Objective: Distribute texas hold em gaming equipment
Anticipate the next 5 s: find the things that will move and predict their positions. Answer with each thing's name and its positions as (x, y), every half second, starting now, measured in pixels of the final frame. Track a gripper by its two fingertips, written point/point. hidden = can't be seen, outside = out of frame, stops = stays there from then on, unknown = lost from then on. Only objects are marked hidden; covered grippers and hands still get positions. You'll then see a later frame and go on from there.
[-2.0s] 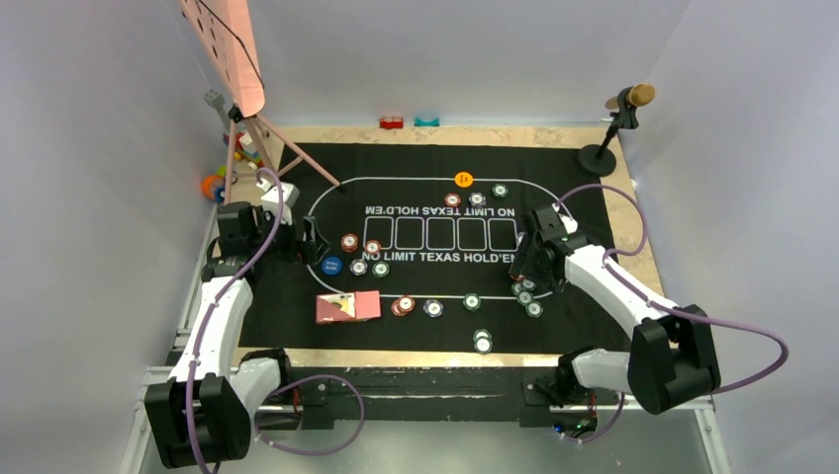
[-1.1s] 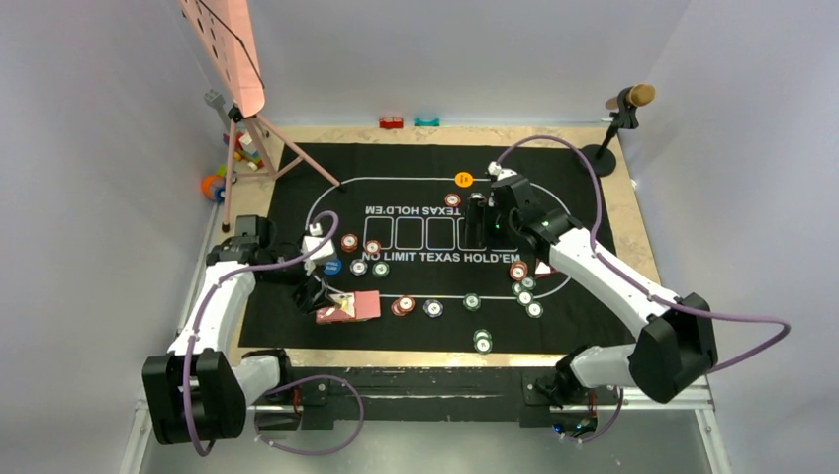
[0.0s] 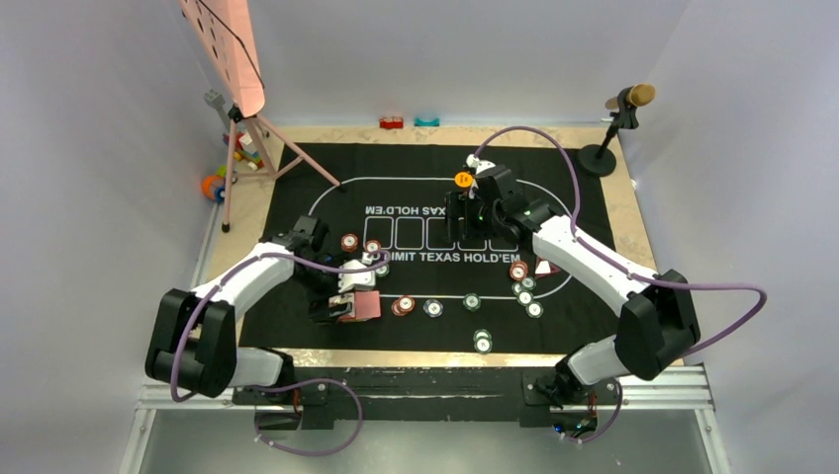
card box with red-backed deck: (347, 306) (347, 306) (349, 304) (356, 293) (363, 282) (372, 262) (376, 246) stops
left gripper: (334, 321)/(337, 296) (342, 321)/(343, 296) (351, 319)/(351, 294) (356, 307)/(355, 283) (361, 295)/(359, 272) (369, 274)/(365, 253) (374, 259)/(368, 238) (375, 257)/(368, 236) (374, 260)/(366, 239) stops
right gripper: (448, 238)/(464, 241) (448, 238)/(464, 241) (447, 239)/(462, 242) (438, 240)/(449, 246) (429, 242)/(437, 251) (415, 239)/(420, 251) (400, 235)/(404, 248) (392, 234)/(396, 247) stops

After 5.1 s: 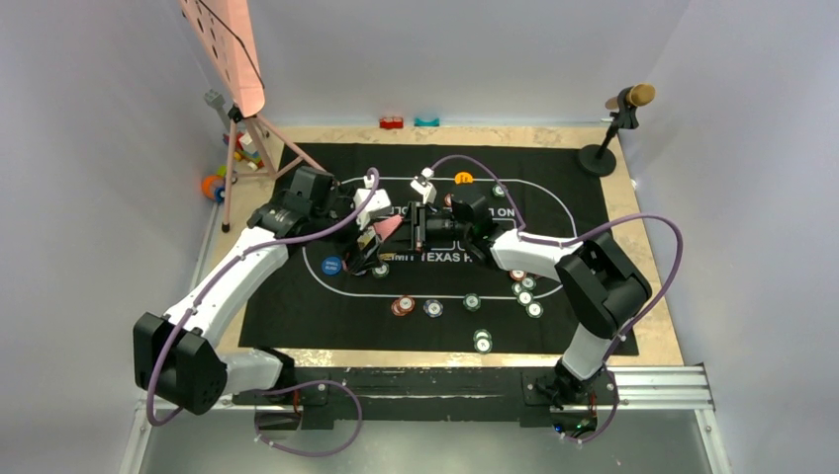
card box with red-backed deck: (375, 242) (371, 244) (369, 250) (372, 263) (371, 259) (368, 255) (365, 256) stops
red-backed playing card: (385, 229) (382, 230) (378, 238) (380, 256) (379, 251) (376, 247) (375, 245) (382, 236) (384, 226) (371, 232) hidden
left gripper: (370, 263)/(362, 241) (366, 266)/(359, 244) (363, 270)/(356, 248) (359, 281)/(354, 258) (359, 278)/(354, 255) (360, 274)/(353, 250) (356, 275)/(349, 252) (354, 278)/(347, 254) stops
right gripper: (388, 232)/(391, 245) (384, 232)/(387, 245) (381, 235)/(384, 245) (380, 243)/(381, 247) (377, 246)/(380, 250) (378, 244)/(380, 248) (386, 241)/(389, 244) (397, 232)/(400, 235) (397, 221)/(400, 224) (380, 230)/(383, 234) (373, 239)/(378, 244)

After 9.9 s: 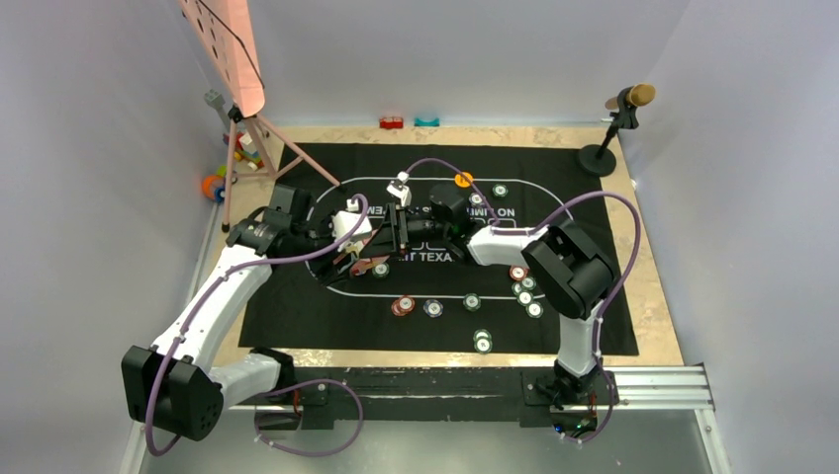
right gripper: (364, 245)/(367, 253) (366, 243)/(369, 250) (367, 243)/(369, 250) (367, 241)/(370, 250) (367, 240)/(369, 251) (366, 243)/(369, 253) (378, 235)/(382, 247) (375, 239)/(379, 251) (366, 249)/(370, 258) (378, 248)/(381, 251) (396, 236)/(398, 239)

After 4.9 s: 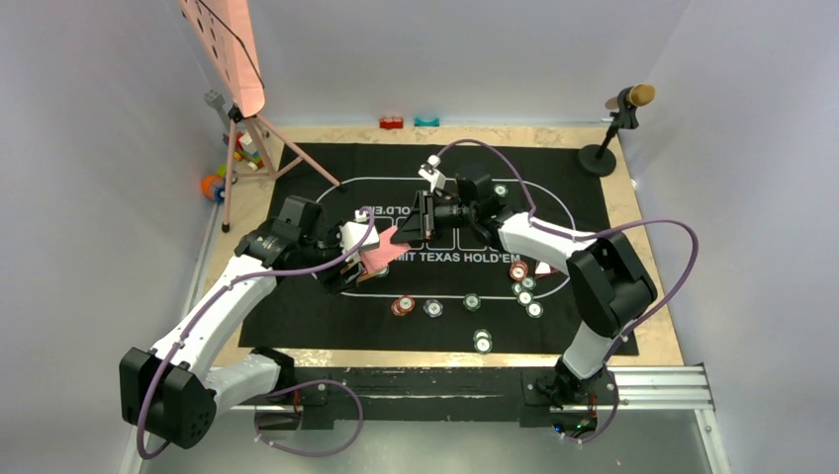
red-backed playing card: (384, 250) (426, 215) (462, 191) (470, 192) (468, 186) stops
red-backed playing card: hidden hidden hidden hidden hidden hidden hidden (370, 255) (388, 252) (413, 246) (438, 241)
right gripper: (391, 240)/(393, 242) (432, 207)/(435, 211) (468, 184)/(471, 187) (481, 184)/(487, 191) (493, 174)/(507, 186) (410, 223)/(420, 234) (374, 245)/(379, 256) (369, 251)/(372, 257) (392, 247)/(394, 252) (421, 241)/(424, 245) (451, 235)/(454, 239)

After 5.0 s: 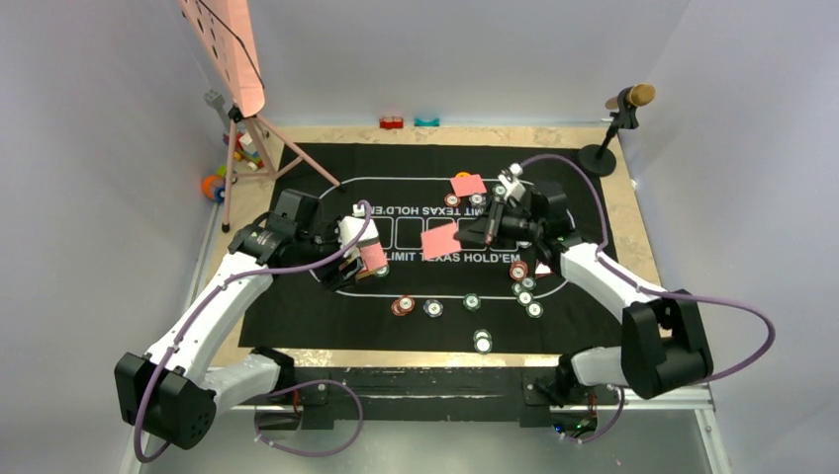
red-backed playing card: (440, 241) (498, 271) (499, 283) stops
right gripper: (454, 234)/(456, 238) (507, 267)/(510, 271) (515, 280)/(525, 289) (522, 265)/(536, 279) (428, 238)/(437, 249) (374, 245)/(380, 256) (367, 252)/(371, 259) (372, 251)/(375, 256) (378, 242)/(383, 250) (368, 246)/(371, 256) (371, 253)/(374, 257)

